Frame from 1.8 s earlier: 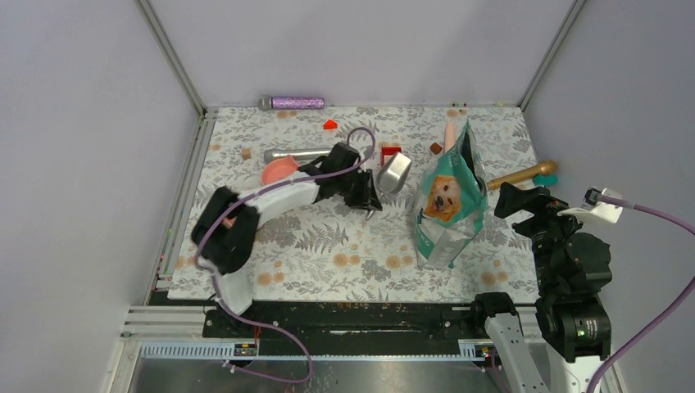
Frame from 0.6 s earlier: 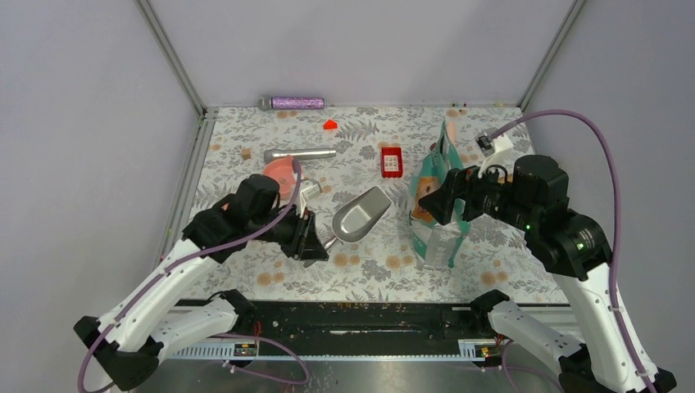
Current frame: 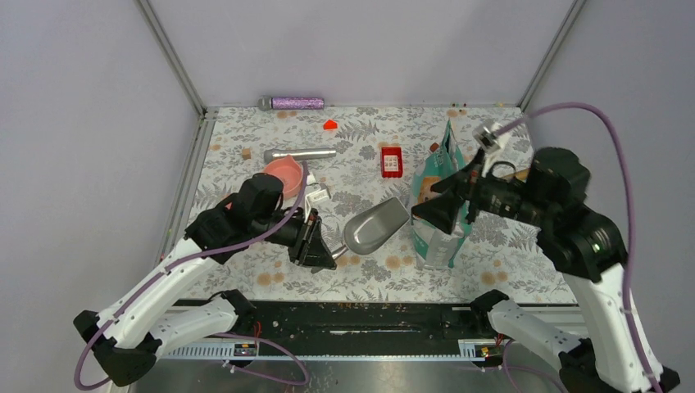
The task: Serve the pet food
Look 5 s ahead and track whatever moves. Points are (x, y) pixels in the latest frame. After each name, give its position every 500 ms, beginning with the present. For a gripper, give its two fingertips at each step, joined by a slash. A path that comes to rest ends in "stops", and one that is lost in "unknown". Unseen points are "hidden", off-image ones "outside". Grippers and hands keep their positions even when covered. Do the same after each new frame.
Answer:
metal scoop: (371, 229) (374, 234) (378, 227) (388, 207) (383, 202) (383, 205) (374, 204) (356, 199) (346, 196) (342, 196) (340, 198)
robot's left gripper: (335, 262)/(337, 265) (336, 263)/(337, 267) (335, 242)/(344, 264) (343, 215)/(351, 224) (343, 210)/(346, 215) (343, 208)/(346, 211) (348, 209)/(349, 210) (327, 208)/(329, 208) (314, 201)/(319, 201) stops
robot's right gripper: (411, 206)/(430, 186) (383, 219)/(395, 209) (390, 220)/(390, 220) (403, 201)/(403, 201) (399, 198)/(399, 198) (398, 201)/(398, 201) (398, 203)/(398, 203) (407, 189)/(433, 181) (457, 156)/(499, 155) (458, 151)/(500, 151) (463, 148)/(505, 149)

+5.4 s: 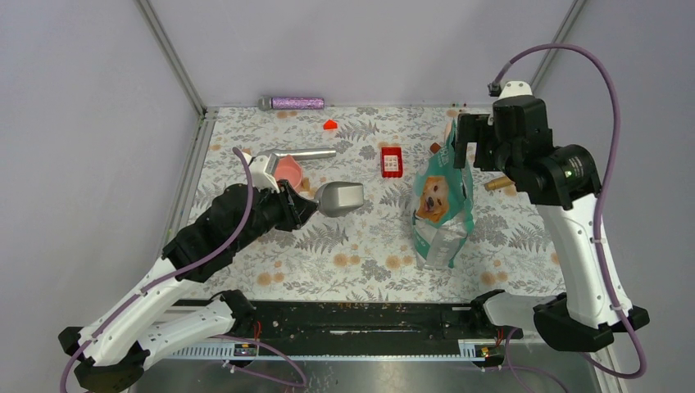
metal scoop: (338, 199) (338, 201) (339, 201) (340, 202) (326, 194) (311, 186) (300, 183) (297, 183) (300, 181) (302, 185) (308, 188)
teal dog food bag: (443, 202) (442, 203) (452, 203) (452, 203) (428, 207) (404, 212) (390, 212) (379, 213) (412, 186) (384, 193) (377, 193)
robot's left gripper: (311, 204)/(316, 204) (312, 205)/(317, 206) (313, 206)/(318, 206) (314, 206)/(319, 207) (315, 207)/(320, 208) (288, 199)/(293, 199) (272, 198)/(277, 198) (261, 201)/(265, 201) (269, 196)/(274, 196) (272, 198)/(277, 197) (283, 199)/(289, 199)
robot's right gripper: (459, 152)/(500, 151) (446, 168)/(483, 167) (478, 170)/(507, 172) (470, 180)/(490, 182) (456, 186)/(456, 186) (388, 200)/(388, 200) (395, 175)/(395, 175) (389, 173)/(389, 173) (428, 151)/(428, 151) (411, 156)/(411, 156) (410, 155)/(424, 152)

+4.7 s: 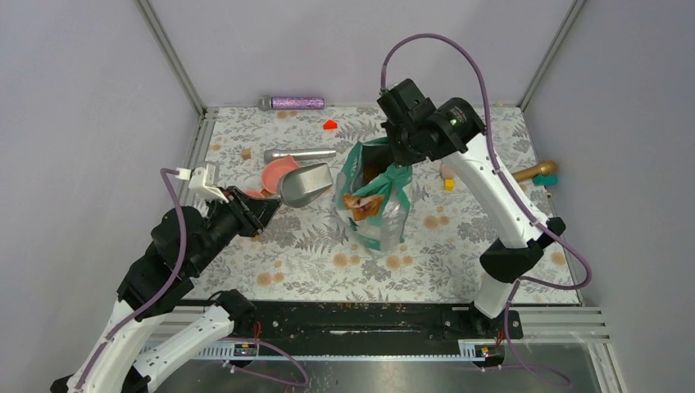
metal scoop: (303, 186) (311, 189) (310, 188) (310, 187) (311, 186) (313, 186) (315, 187) (317, 187) (319, 187) (305, 192) (285, 201)
teal dog food bag: (375, 195) (379, 192) (377, 192) (377, 192) (377, 192) (376, 193) (379, 193) (389, 195) (398, 196) (398, 204) (383, 215)
robot's left gripper: (275, 199)/(280, 199) (285, 199)/(290, 199) (284, 198)/(289, 198) (284, 198)/(289, 198) (285, 198)/(290, 197) (286, 196)/(291, 196) (287, 198)/(292, 197) (287, 198)/(292, 197) (289, 198)/(293, 198) (291, 198)/(295, 197) (247, 218)/(251, 217)
robot's right gripper: (403, 158)/(403, 158) (405, 144)/(428, 138) (390, 147)/(425, 134) (393, 155)/(424, 139) (404, 154)/(407, 152) (400, 159)/(401, 158) (393, 159)/(420, 143) (404, 163)/(405, 163) (422, 154)/(422, 154) (419, 167)/(419, 167) (358, 182)/(358, 182)

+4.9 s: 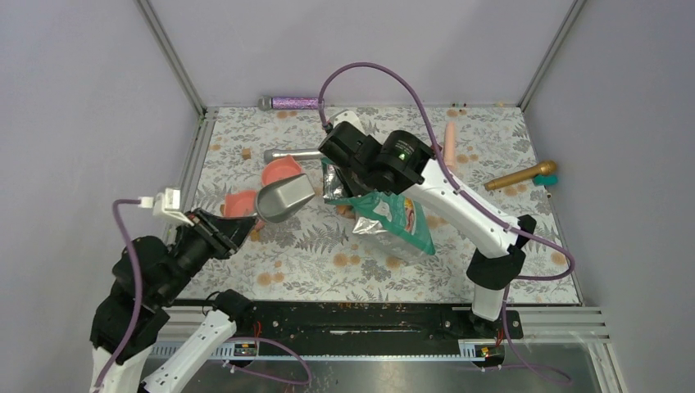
metal scoop: (282, 200) (302, 206) (323, 202) (324, 205) (331, 209) (339, 213) (351, 216) (353, 213) (355, 213) (354, 215) (363, 209)
robot's left gripper: (252, 217)/(256, 216) (270, 218)/(273, 216) (303, 208)/(307, 204) (294, 208)/(299, 203) (310, 207)/(315, 203) (329, 220)/(334, 216) (348, 223)/(350, 220) (331, 223)/(332, 220) (329, 227)/(330, 225) (325, 229)/(325, 226) (341, 219)/(341, 215)
robot's right gripper: (362, 181)/(362, 181) (345, 187)/(345, 187) (344, 195)/(344, 195) (347, 192)/(347, 192) (342, 194)/(342, 194) (335, 196)/(335, 196) (351, 199)/(351, 199) (359, 195)/(359, 195) (365, 193)/(365, 193) (369, 193)/(369, 193) (381, 187)/(381, 187)

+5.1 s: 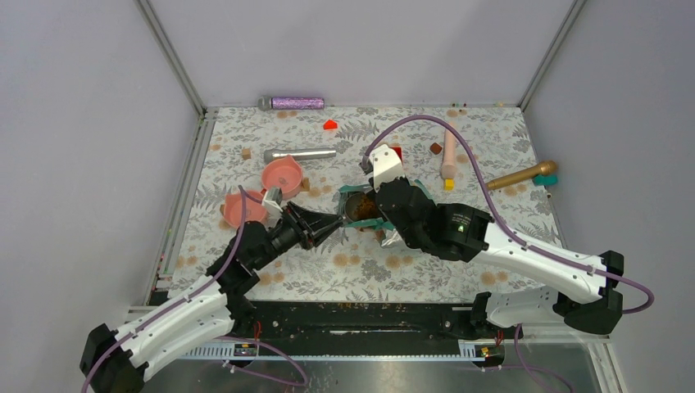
metal scoop: (365, 207) (366, 205) (360, 206) (351, 212) (342, 217) (329, 220) (308, 198) (286, 173) (263, 166) (262, 166) (269, 173)
teal dog food bag: (388, 211) (390, 211) (391, 211) (392, 212) (393, 212) (396, 212) (399, 213) stops
portion of brown kibble: (368, 207) (367, 204) (360, 205) (352, 211) (344, 216) (332, 219) (311, 196) (288, 171) (263, 164) (263, 163) (270, 170)
robot's left gripper: (340, 219)/(340, 215) (335, 218)/(334, 215) (329, 221)/(328, 218) (319, 226)/(319, 223) (311, 232)/(311, 229) (298, 238)/(297, 235) (277, 222)/(276, 219) (266, 199)/(266, 196) (249, 196)/(249, 192) (254, 190)/(255, 185) (259, 194)/(260, 189)
robot's right gripper: (382, 186)/(382, 186) (388, 182)/(388, 182) (391, 181)/(391, 181) (392, 181)/(392, 181) (394, 180)/(394, 180) (398, 178)/(398, 178) (403, 176)/(403, 176) stops

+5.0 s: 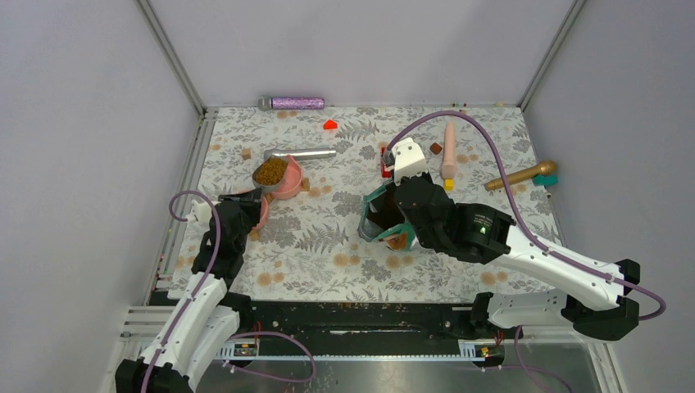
metal scoop: (269, 174) (271, 177) (273, 180) (274, 181) (274, 181) (273, 179) (272, 177) (267, 175) (263, 173) (268, 170) (283, 163)
portion of brown kibble: (270, 170) (274, 174) (277, 177) (280, 177) stops
robot's left gripper: (259, 193)/(259, 189) (258, 196)/(260, 190) (259, 191)/(262, 186) (257, 188)/(260, 183) (255, 188)/(258, 183) (258, 180)/(261, 175) (264, 177)/(268, 172) (256, 180)/(260, 175) (252, 170)/(257, 166) stops
robot's right gripper: (405, 175)/(405, 175) (406, 173)/(406, 173) (408, 172)/(408, 172) (409, 173)/(409, 173) (411, 173)/(411, 173) (415, 174)/(415, 174) (416, 174)/(416, 174) (416, 174)/(416, 174) (416, 173)/(416, 173) (416, 171)/(416, 171) (407, 158)/(407, 158)

